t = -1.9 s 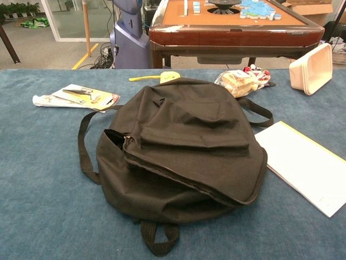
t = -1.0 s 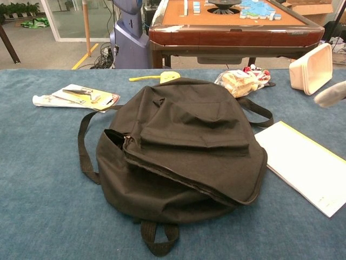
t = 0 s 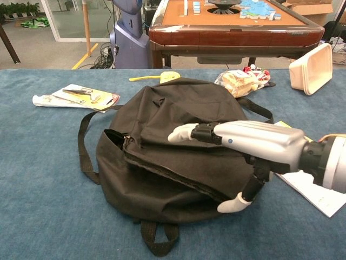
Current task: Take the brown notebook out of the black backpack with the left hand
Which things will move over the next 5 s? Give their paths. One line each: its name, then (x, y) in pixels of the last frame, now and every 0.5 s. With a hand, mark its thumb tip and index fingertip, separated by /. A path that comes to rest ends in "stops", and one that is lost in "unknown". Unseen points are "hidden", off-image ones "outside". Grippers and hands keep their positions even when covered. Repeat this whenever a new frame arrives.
black backpack: (178, 154) (178, 154) (178, 152) (178, 152) (178, 153) (178, 153) (178, 150) (178, 144) (178, 139) stops
left robot hand: outside outside outside outside outside outside outside (16, 116)/(33, 93) (94, 141)/(119, 125) (143, 157)/(161, 141) (146, 156)/(174, 132)
right robot hand: (218, 209)/(169, 139) (199, 203)/(155, 139) (208, 176)/(172, 113) (212, 160)/(179, 101) (207, 173)/(167, 118) (196, 154)/(179, 128) (196, 114)/(194, 95) (197, 86)/(199, 66) (194, 73)/(196, 55) (191, 66)/(194, 48) (193, 64)/(196, 46)

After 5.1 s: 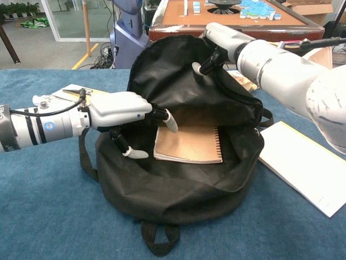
black backpack: (178, 136) (178, 137) (179, 137) (181, 137) (181, 136) (180, 135) (180, 135) (180, 135) (180, 137) (179, 143) (179, 150)
brown spiral notebook: (188, 136) (188, 136) (188, 136) (189, 136) (191, 133) (191, 128) (191, 126) (192, 124) (178, 114) (154, 82) (127, 56)
left robot hand: (147, 155)/(176, 131) (151, 155)/(181, 132) (152, 160)/(182, 138) (158, 161)/(185, 138) (162, 155)/(182, 136) (164, 140)/(177, 132) (167, 132)/(173, 129) (168, 123)/(174, 120) (155, 93)/(163, 90) (118, 30)/(126, 24) (82, 3)/(91, 2)
right robot hand: (194, 64)/(197, 45) (192, 64)/(196, 46) (194, 64)/(197, 45) (196, 65)/(199, 47) (195, 65)/(198, 46) (195, 64)/(199, 45) (196, 64)/(199, 46) (198, 65)/(201, 47) (199, 70)/(199, 53) (190, 102)/(179, 66) (192, 116)/(170, 71)

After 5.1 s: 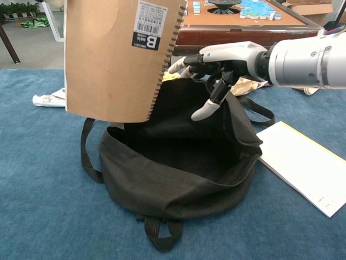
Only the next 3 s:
brown spiral notebook: (122, 51) (97, 34) (101, 39) (115, 76) (131, 114) (130, 119) (130, 119)
left robot hand: (75, 0)/(84, 0) (51, 0)/(59, 0) (70, 0)/(80, 0) (95, 31)/(108, 23) (92, 72)/(109, 49) (12, 66)/(26, 29) outside
right robot hand: (192, 118)/(169, 71) (214, 139)/(180, 86) (257, 119)/(218, 63) (293, 90)/(256, 32) (312, 81)/(278, 22) outside outside

